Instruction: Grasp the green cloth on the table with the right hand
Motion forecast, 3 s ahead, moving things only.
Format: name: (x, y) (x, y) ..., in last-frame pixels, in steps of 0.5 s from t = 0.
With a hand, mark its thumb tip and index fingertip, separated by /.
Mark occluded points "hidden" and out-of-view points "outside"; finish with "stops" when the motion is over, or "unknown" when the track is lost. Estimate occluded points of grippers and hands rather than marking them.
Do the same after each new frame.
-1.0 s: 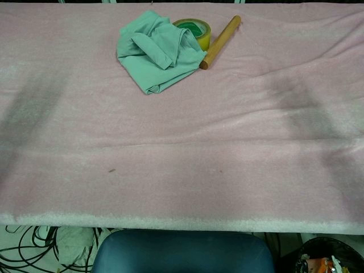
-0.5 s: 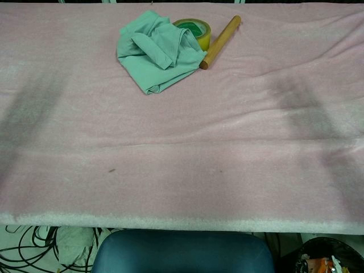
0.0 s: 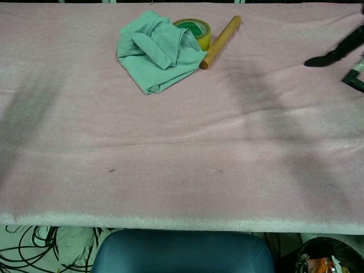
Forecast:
green cloth: (159, 52) (159, 52) (159, 53) (158, 54) (159, 43) (172, 23) (188, 20)
right robot hand: (305, 63)/(363, 11) (209, 54)/(224, 10) (179, 56)/(173, 21) (163, 55)/(154, 28) (160, 30)/(154, 17) (164, 8)/(159, 0) outside

